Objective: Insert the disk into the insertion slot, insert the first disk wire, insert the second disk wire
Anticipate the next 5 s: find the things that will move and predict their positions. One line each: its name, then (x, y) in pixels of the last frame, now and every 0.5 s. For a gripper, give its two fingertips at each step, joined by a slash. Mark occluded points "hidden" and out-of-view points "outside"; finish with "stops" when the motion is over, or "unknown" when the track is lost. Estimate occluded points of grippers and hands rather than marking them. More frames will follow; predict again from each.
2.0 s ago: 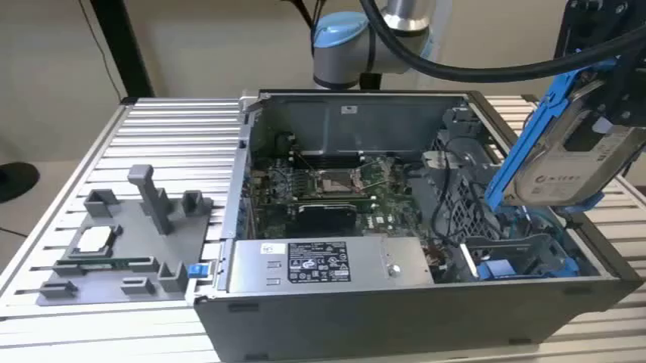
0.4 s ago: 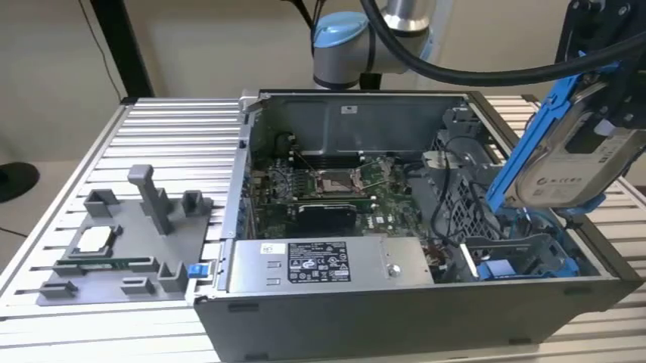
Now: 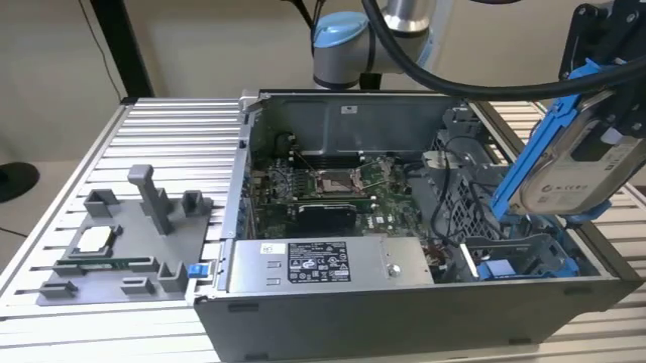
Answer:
hard disk in blue caddy: (588, 150) (590, 159) (586, 167) (582, 173) (578, 178) (574, 183) (570, 188) (568, 191) (566, 194) (565, 196) (563, 199)
gripper: (573, 149)/(573, 149) (577, 159)/(577, 159) (571, 166)/(571, 166) (566, 173)/(566, 173) (562, 180)/(562, 180) (557, 186)/(557, 186) (553, 192)/(553, 192) (551, 195)/(551, 195) stops

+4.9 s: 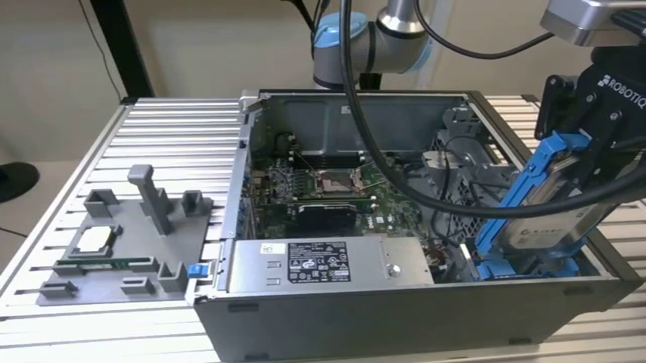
hard disk in blue caddy: (563, 199) (562, 201) (560, 201) (557, 200) (554, 204) (550, 209) (547, 214) (544, 218) stops
gripper: (549, 199)/(549, 199) (547, 201)/(547, 201) (545, 201)/(545, 201) (542, 199)/(542, 199) (538, 203)/(538, 203) (534, 206)/(534, 206) (530, 211)/(530, 211) stops

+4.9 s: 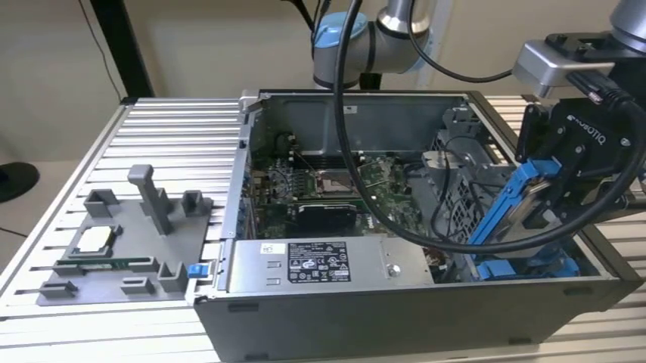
hard disk in blue caddy: (544, 219) (542, 221) (540, 223) (539, 224) (539, 224) (539, 225) (533, 233) (509, 264) (495, 282) stops
gripper: (527, 215)/(527, 215) (526, 217)/(526, 217) (525, 219)/(525, 219) (524, 220)/(524, 220) (524, 220)/(524, 220) (524, 220)/(524, 220) (510, 183)/(555, 247) stops

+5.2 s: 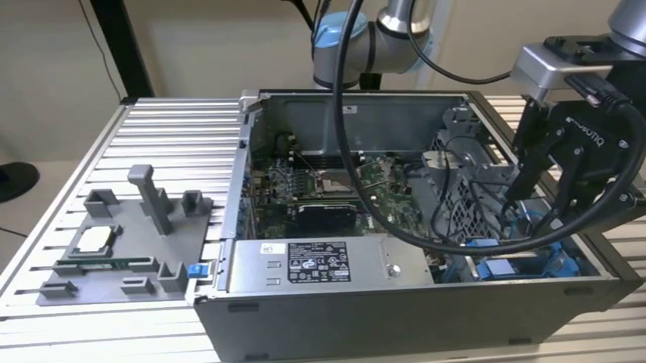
gripper: (512, 179)/(558, 243) (515, 175)/(562, 239) (517, 171)/(565, 235) (519, 167)/(568, 231) (522, 163)/(572, 227) (524, 159)/(576, 222) (527, 154)/(579, 218) (529, 150)/(583, 214) stops

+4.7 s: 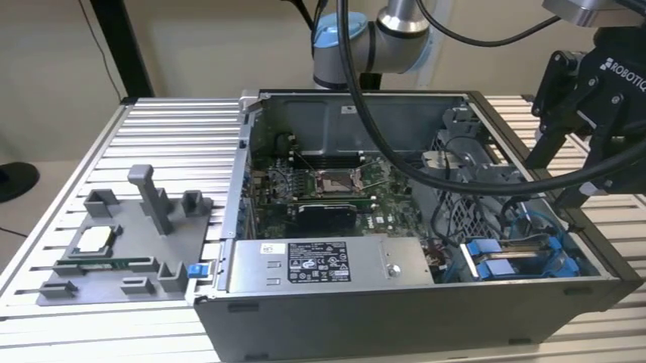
gripper: (531, 147)/(586, 210) (531, 147)/(586, 210) (531, 146)/(586, 210) (532, 145)/(587, 209) (530, 148)/(583, 211) (526, 153)/(578, 216) (522, 159)/(572, 221) (519, 165)/(567, 227) (516, 170)/(563, 232) stops

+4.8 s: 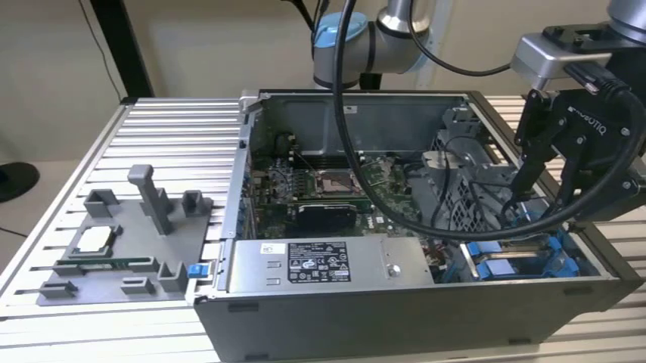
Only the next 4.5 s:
gripper: (516, 171)/(563, 233) (516, 171)/(563, 233) (516, 170)/(562, 232) (512, 164)/(556, 222) (514, 163)/(557, 222) (511, 162)/(553, 221) stops

